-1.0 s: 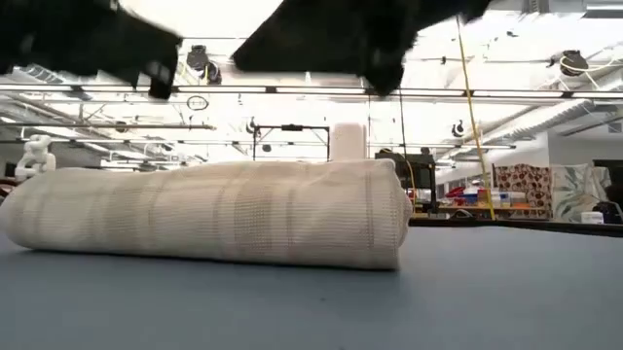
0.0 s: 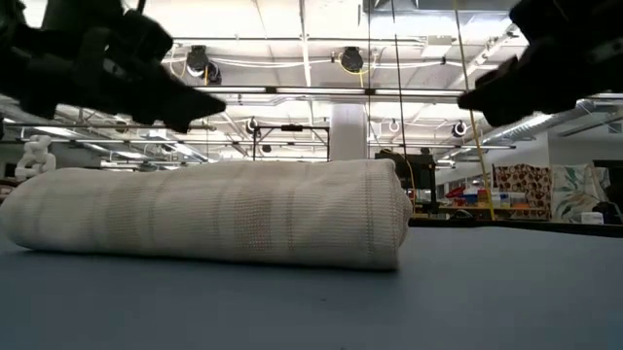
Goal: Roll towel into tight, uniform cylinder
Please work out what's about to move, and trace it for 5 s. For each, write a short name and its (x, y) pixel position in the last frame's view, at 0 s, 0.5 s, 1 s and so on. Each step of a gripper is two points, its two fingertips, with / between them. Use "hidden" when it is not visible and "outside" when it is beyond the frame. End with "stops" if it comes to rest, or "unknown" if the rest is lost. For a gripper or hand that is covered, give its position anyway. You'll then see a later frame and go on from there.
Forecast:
robot's left gripper: (227, 103)/(226, 102) (204, 128)/(203, 127) (204, 116)/(204, 116) (185, 99)/(185, 98) (168, 88)/(167, 88) (158, 85)/(157, 84) (163, 91)/(162, 90) stops
robot's right gripper: (456, 94)/(456, 94) (486, 126)/(486, 126) (475, 155)/(475, 155) (475, 121)/(475, 121) (487, 109)/(487, 109) (493, 109)/(493, 109) (496, 85)/(496, 85) (503, 74)/(503, 74) (505, 73)/(505, 73) (506, 72)/(506, 73) (499, 82)/(499, 82)

